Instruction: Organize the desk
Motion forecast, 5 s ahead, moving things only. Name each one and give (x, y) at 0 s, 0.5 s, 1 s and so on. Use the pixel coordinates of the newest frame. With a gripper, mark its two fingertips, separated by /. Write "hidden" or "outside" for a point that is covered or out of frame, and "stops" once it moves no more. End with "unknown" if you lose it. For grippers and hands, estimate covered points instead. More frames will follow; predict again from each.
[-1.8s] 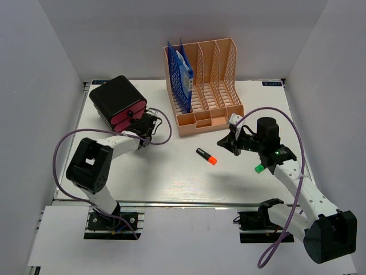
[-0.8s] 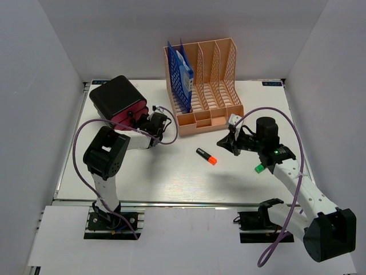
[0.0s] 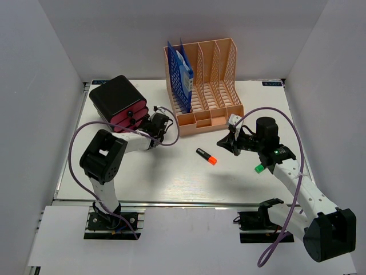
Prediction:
pink drawer with black knob: (125, 118) (126, 119) (126, 119) (126, 119) (127, 120) (130, 124) (133, 128) stops
robot's left gripper: (136, 129)/(140, 130) (140, 135)/(146, 137) (136, 131)/(144, 135) (131, 128)/(139, 131) (133, 129)/(138, 131) (138, 136)/(143, 139) (140, 136)/(151, 141) (148, 133)/(156, 134) (126, 152)/(140, 154) (121, 153)/(136, 155) (119, 154)/(133, 155)
robot's right gripper: (217, 143)/(217, 143) (217, 142)/(217, 142) (218, 142)/(218, 142) (218, 142)/(218, 142) (218, 142)/(218, 142) (218, 142)/(218, 142) (218, 143)/(218, 141) (212, 154)/(215, 147) (205, 161)/(211, 152) (206, 160)/(208, 156) (175, 129)/(174, 124)

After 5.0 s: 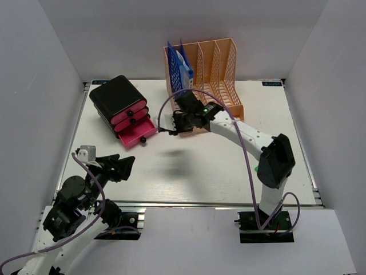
green-capped black highlighter: (265, 165) (265, 165) hidden hidden (265, 165) (265, 165) hidden hidden hidden (254, 165) (214, 130)
robot's right gripper: (178, 131)/(177, 125) (147, 133)/(145, 129) (145, 132)/(142, 123) (142, 117)/(142, 116) (226, 95)/(226, 95) (250, 143)/(264, 137) (261, 178)/(259, 161) (265, 178)/(262, 161) (267, 171)/(264, 160) (253, 169)/(251, 164) (210, 135)/(208, 130)

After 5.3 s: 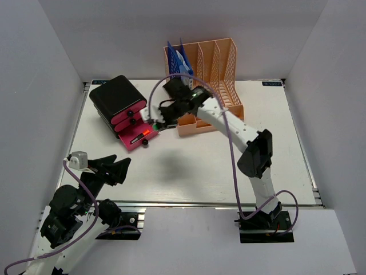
green-capped black highlighter: (165, 127) hidden hidden hidden (140, 129) hidden hidden hidden hidden hidden hidden
pink drawer with black knob: (134, 129) (134, 129) (134, 129) (134, 129) (134, 129) (131, 125) (127, 120) (124, 117) stops
robot's left gripper: (116, 154)/(130, 157) (116, 154)/(130, 157) (116, 154)/(130, 157) (135, 153)/(135, 153) (159, 155)/(159, 155) (154, 146)/(154, 146) (146, 135)/(146, 135) (138, 131)/(140, 132) (135, 124)/(140, 126) (141, 122)/(145, 124) (142, 134)/(158, 142)
robot's right gripper: (159, 130)/(157, 125) (135, 133)/(134, 128) (133, 132)/(131, 121) (148, 118)/(148, 118) (212, 140)/(212, 140) (212, 147)/(212, 147) (214, 146)/(214, 146) (215, 147)/(215, 147) (215, 147)/(215, 147) (215, 148)/(215, 148) (215, 150)/(226, 136)

